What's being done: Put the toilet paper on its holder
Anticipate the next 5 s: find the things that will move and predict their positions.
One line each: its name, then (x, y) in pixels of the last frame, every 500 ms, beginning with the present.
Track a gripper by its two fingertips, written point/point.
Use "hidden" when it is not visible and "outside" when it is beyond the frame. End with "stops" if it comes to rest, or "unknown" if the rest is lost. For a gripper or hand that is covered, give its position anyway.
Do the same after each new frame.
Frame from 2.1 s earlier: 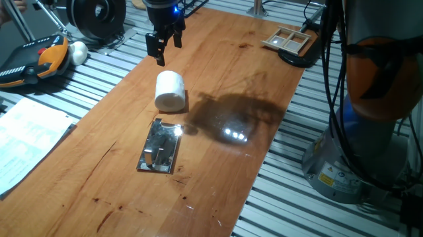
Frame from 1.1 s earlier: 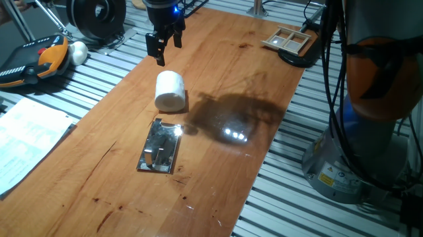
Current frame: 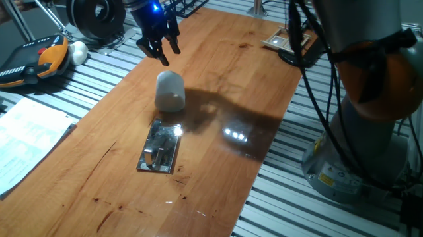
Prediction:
gripper: (168, 62)/(178, 52) (167, 62)/(178, 52) (167, 62)/(177, 52) (164, 63)/(180, 49) (159, 61)/(183, 48) (160, 61)/(183, 50) (157, 59)/(185, 49) stops

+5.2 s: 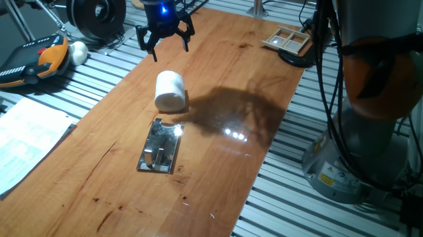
gripper: (156, 59)/(185, 50) (157, 59)/(185, 49) (157, 59)/(185, 49) (157, 59)/(185, 49) (158, 60)/(184, 49) (152, 64)/(180, 54) (148, 68)/(175, 59) (146, 72)/(174, 65) (147, 78)/(174, 70) (150, 82)/(177, 75) (155, 85)/(182, 80)

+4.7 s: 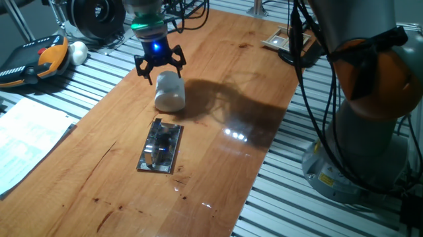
white toilet paper roll: (170, 92) (170, 92) (170, 92) (171, 93) (171, 93) (169, 91) (169, 89) (168, 95) (167, 99) (166, 103) (164, 106)
gripper: (153, 83)/(179, 77) (156, 86)/(183, 81) (158, 90)/(184, 87) (157, 95)/(183, 92) (158, 95)/(180, 92) (158, 92)/(177, 89) (157, 90)/(176, 88) (158, 96)/(177, 96) (155, 99)/(174, 101) (154, 103)/(173, 105) (150, 106)/(169, 108)

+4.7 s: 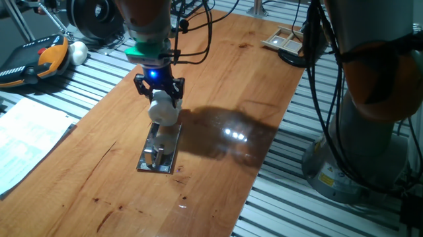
white toilet paper roll: (165, 104) (163, 108) (162, 112) (163, 116) (164, 117) (166, 118) (168, 120) (170, 122) stops
chrome toilet paper holder: (159, 147) (159, 147) (160, 147) (161, 147) (163, 147) (165, 147) (167, 147) (169, 148) stops
gripper: (153, 104)/(172, 106) (149, 107)/(168, 109) (149, 112)/(169, 114) (150, 116)/(170, 117) (151, 116)/(171, 118) (153, 117)/(173, 120) (154, 118)/(174, 121) (156, 120)/(176, 124) (158, 122)/(178, 126) stops

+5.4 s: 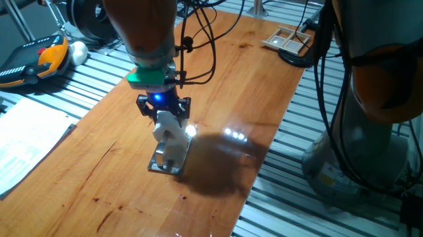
white toilet paper roll: (171, 125) (173, 133) (174, 141) stops
chrome toilet paper holder: (171, 149) (174, 152) (178, 154) stops
gripper: (158, 123)/(178, 125) (160, 130)/(180, 134) (163, 140)/(183, 145) (161, 142)/(183, 148) (155, 141)/(186, 148) (156, 135)/(187, 140) (153, 128)/(185, 128) (150, 117)/(182, 112) (151, 114)/(182, 104) (150, 112)/(179, 100) (152, 110)/(178, 96)

